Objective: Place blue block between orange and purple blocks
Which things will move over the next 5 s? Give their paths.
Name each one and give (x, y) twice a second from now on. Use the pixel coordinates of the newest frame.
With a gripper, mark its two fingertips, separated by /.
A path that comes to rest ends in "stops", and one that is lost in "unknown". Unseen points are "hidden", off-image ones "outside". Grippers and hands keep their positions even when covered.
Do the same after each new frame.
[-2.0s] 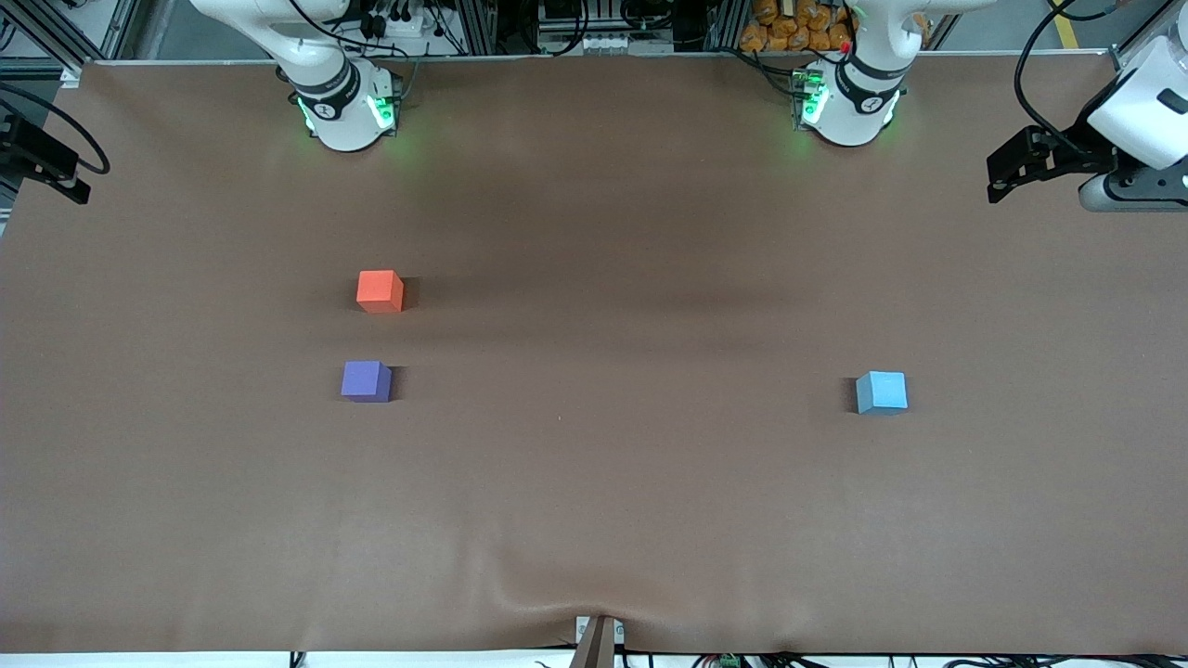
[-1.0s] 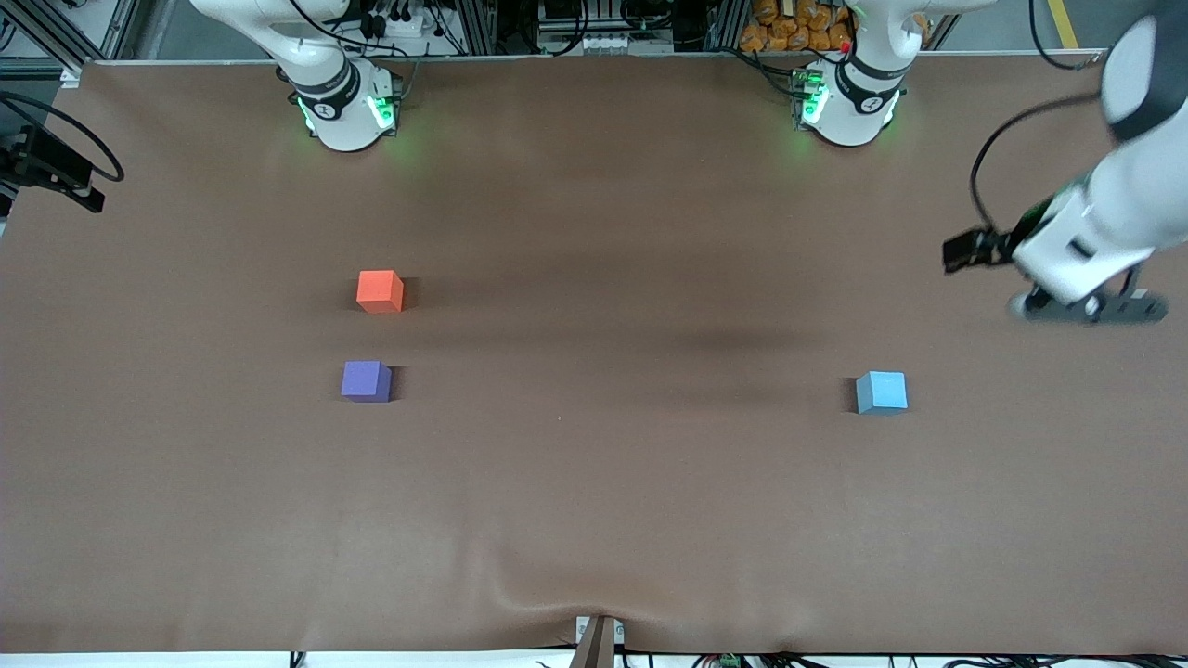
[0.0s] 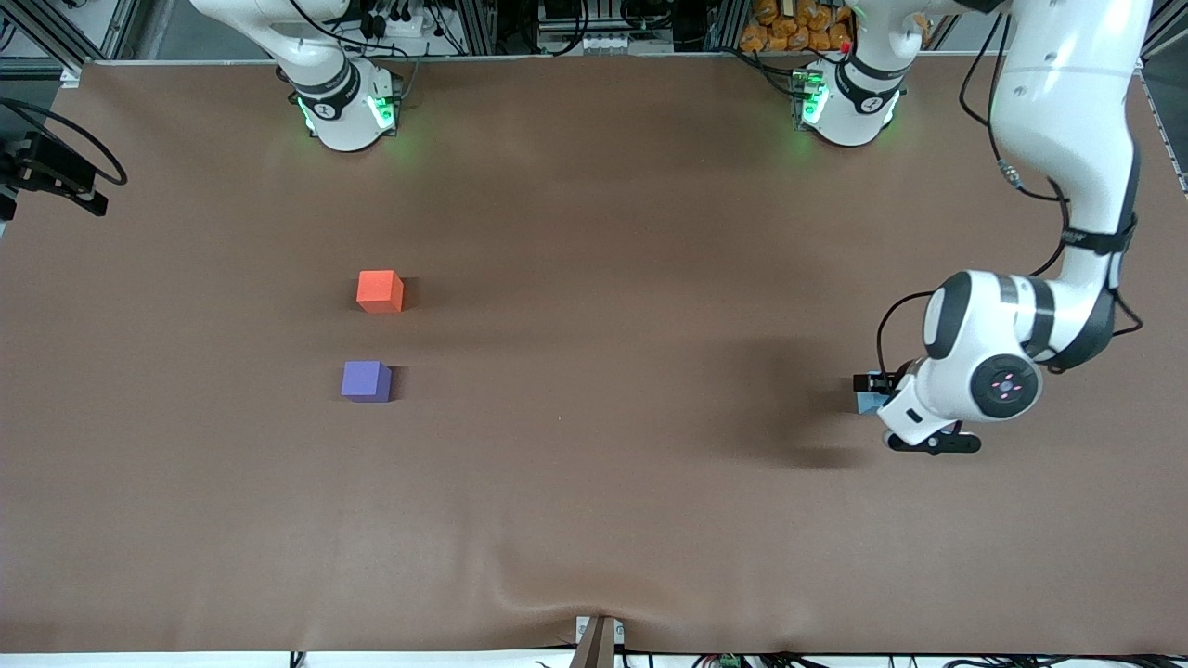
light blue block: (882, 392) (882, 392) (882, 392) hidden (627, 334) (590, 323) (577, 321) hidden hidden (577, 321) (577, 321)
robot's left gripper: (866, 383)/(920, 384) (866, 392)/(918, 391) (869, 397)/(900, 396) (783, 396)/(813, 395) (633, 339)/(662, 337) (561, 308)/(590, 310) (548, 312)/(599, 313) (659, 347)/(721, 337) (820, 352)/(887, 347) (898, 306)/(967, 310) (898, 253)/(967, 256)
robot's right gripper: (17, 213)/(103, 209) (17, 213)/(103, 209) (19, 213)/(105, 209) (15, 213)/(100, 210) (20, 217)/(104, 214) (66, 247)/(143, 242) (146, 273)/(211, 264) (284, 280)/(345, 280) (432, 281)/(488, 287) (530, 305)/(581, 308) (544, 307)/(592, 310)

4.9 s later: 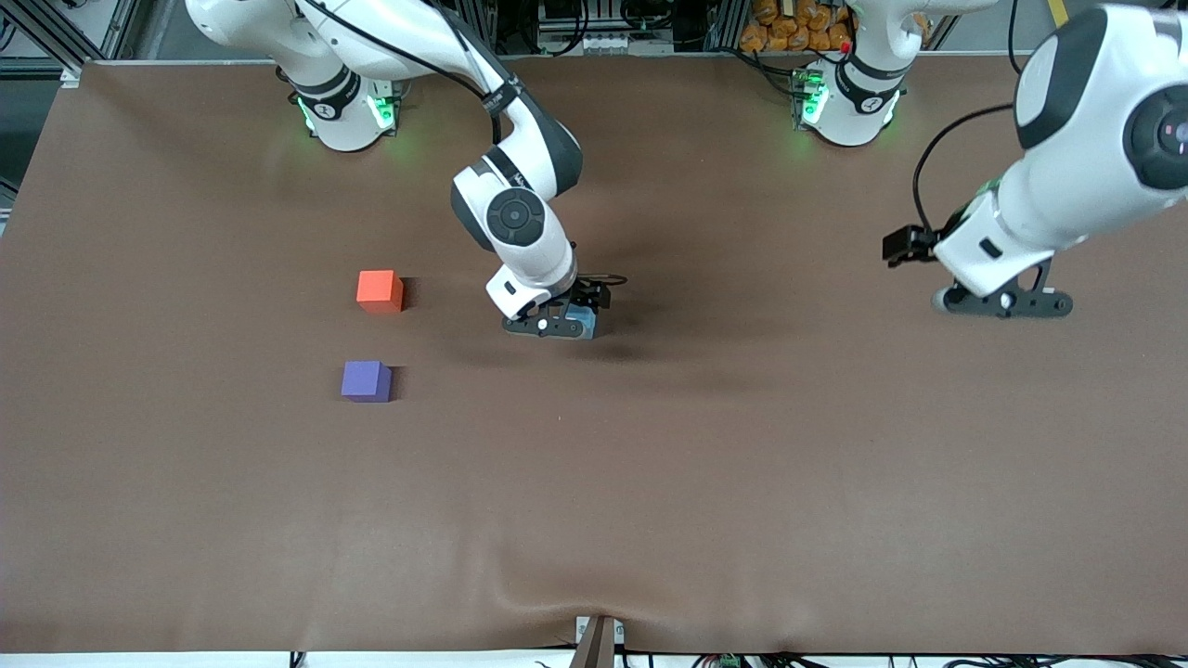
light blue block: (577, 321) (577, 321) (562, 321) (438, 309) (361, 322) (350, 329) (358, 333) (368, 333) stops
robot's left gripper: (893, 262)/(961, 266) (944, 249)/(1015, 247) (974, 215)/(1052, 216) (997, 195)/(1079, 202) (1005, 198)/(1086, 204) (1001, 206)/(1083, 213) (1002, 213)/(1083, 220) (1001, 220)/(1083, 228) stops
robot's right gripper: (545, 306)/(594, 309) (548, 313)/(596, 317) (554, 321)/(582, 323) (422, 302)/(453, 304) (334, 325)/(363, 325) (325, 335)/(353, 334) (337, 333)/(364, 332) (350, 332)/(375, 330) (354, 338)/(380, 337) (353, 339)/(383, 337) (309, 327)/(362, 324)

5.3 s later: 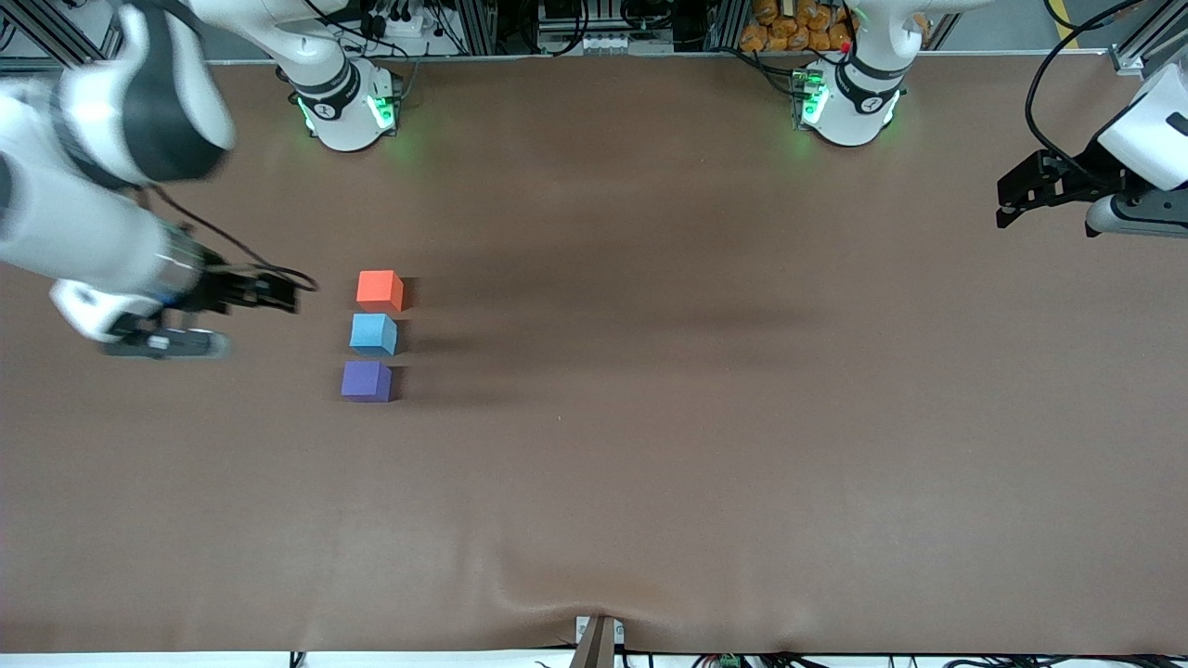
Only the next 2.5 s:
robot's right gripper: (232, 308)/(295, 307) (107, 275)/(181, 275) (50, 218)/(135, 227) (36, 209)/(121, 214) stops

